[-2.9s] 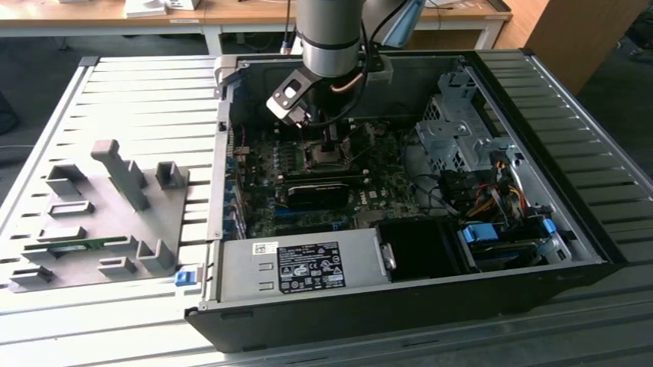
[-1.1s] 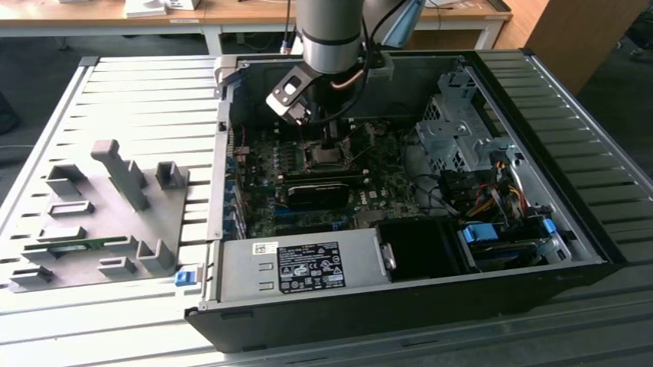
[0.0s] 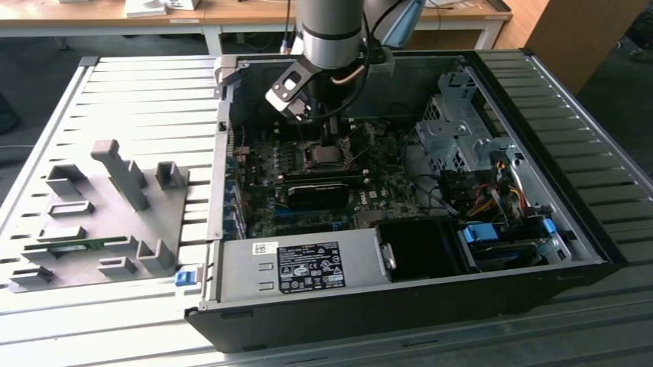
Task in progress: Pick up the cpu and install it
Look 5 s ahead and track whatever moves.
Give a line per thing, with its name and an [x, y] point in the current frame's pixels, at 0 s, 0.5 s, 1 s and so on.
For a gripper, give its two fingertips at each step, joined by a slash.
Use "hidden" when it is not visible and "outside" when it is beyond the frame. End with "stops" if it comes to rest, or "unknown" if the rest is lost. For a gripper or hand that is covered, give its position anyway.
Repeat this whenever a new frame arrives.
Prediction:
gripper: [329, 148]/[329, 148] [330, 143]/[330, 143] [329, 143]/[329, 142] [330, 144]/[330, 144] [333, 144]/[333, 143] [334, 142]/[334, 142] [334, 137]/[334, 137] [335, 135]/[335, 135] [341, 135]/[341, 134] stops

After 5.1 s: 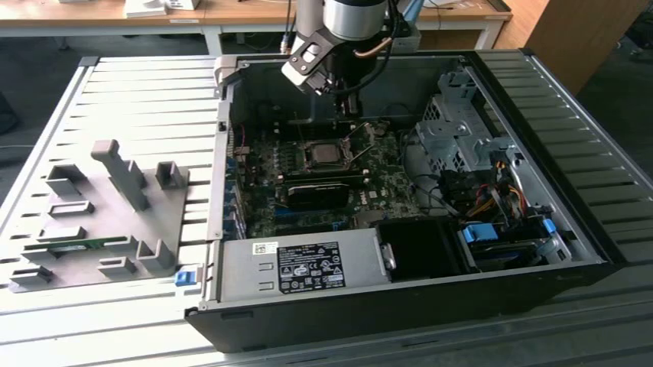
gripper: [343, 132]/[343, 132] [343, 132]/[343, 132] [347, 132]/[347, 132] [351, 131]/[351, 131] [355, 131]/[355, 131] [360, 131]/[360, 130] [366, 130]/[365, 130] [367, 130]/[366, 130] [368, 130]/[368, 130] stops

